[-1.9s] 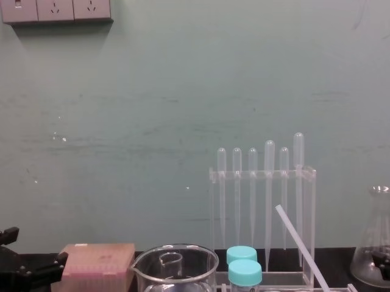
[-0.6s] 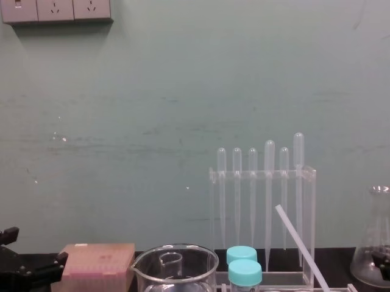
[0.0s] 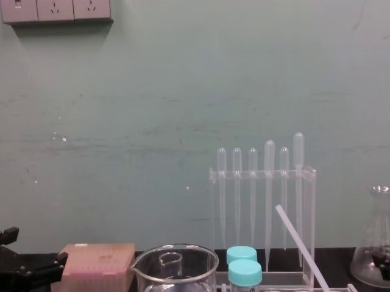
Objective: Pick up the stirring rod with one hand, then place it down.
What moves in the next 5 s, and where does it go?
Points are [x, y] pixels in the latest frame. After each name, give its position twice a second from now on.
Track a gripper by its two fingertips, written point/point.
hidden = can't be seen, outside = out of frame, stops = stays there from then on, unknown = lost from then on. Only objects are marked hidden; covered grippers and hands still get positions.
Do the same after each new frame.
white stirring rod: [316, 271] [316, 271] [316, 271] [316, 271] [316, 271] [316, 271] [316, 271] [317, 271] [320, 256] [328, 231] [337, 208]
right gripper: [374, 255]/[389, 231] [356, 221]/[389, 190] [303, 202]/[342, 159] [283, 206]/[312, 193] [271, 235]/[297, 227] [266, 247]/[291, 240] [269, 245]/[286, 241] [276, 244]/[284, 241] [282, 223]/[286, 221] [292, 193]/[297, 191] [305, 165]/[311, 162]

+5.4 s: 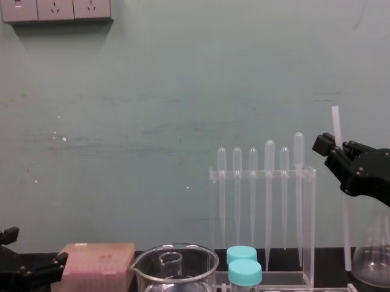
white stirring rod: [344, 189] [343, 187] [342, 186] [342, 186] [342, 186] [342, 186] [342, 186] [345, 189] [345, 196] [335, 217] [325, 238]
right gripper: [316, 144]/[322, 140] [315, 142]/[321, 138] [314, 141]/[321, 138] [314, 141]/[321, 137] [314, 141]/[321, 137] [314, 141]/[321, 137] [314, 141]/[321, 137] [315, 144]/[321, 140] [313, 151]/[318, 147] [302, 177]/[307, 173] [290, 202]/[295, 198]

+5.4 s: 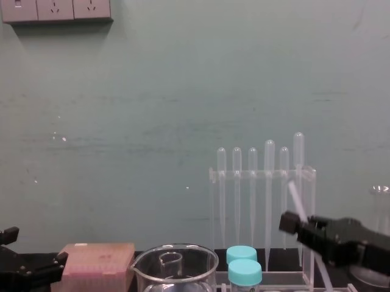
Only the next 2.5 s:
white stirring rod: [317, 255] [316, 263] [315, 271] stops
right gripper: [282, 223]/[286, 219] [276, 228]/[284, 222] [271, 234]/[282, 226] [296, 212]/[318, 203] [321, 191]/[354, 181] [341, 174]/[383, 162]

